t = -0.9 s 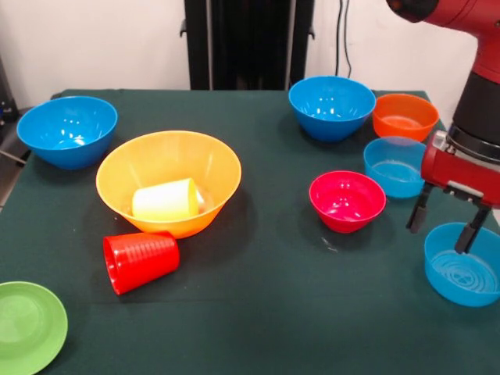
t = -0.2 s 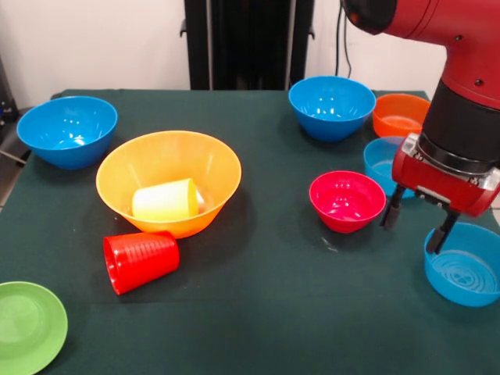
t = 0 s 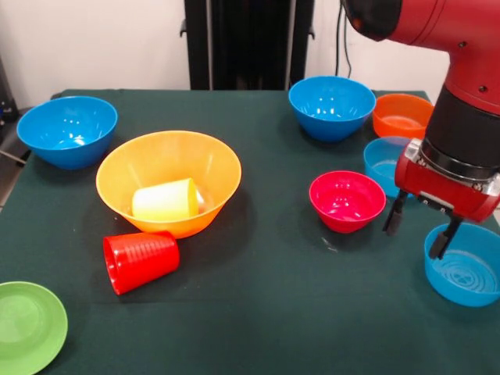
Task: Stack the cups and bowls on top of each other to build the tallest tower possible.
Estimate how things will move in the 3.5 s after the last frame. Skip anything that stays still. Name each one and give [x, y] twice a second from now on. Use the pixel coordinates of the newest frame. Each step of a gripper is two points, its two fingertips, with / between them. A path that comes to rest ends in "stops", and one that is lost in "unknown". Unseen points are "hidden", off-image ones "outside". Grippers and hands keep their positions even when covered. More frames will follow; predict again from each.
light blue plastic bowl: [464, 264] [464, 264] [464, 264] [464, 264] [464, 258] [463, 250] stops
robot gripper: [389, 233]/[434, 257] [400, 246]/[446, 270] [411, 261]/[457, 283] [437, 289]/[482, 309] [448, 292]/[493, 311] [432, 257]/[477, 276] [420, 234]/[467, 254] [419, 228]/[466, 247]

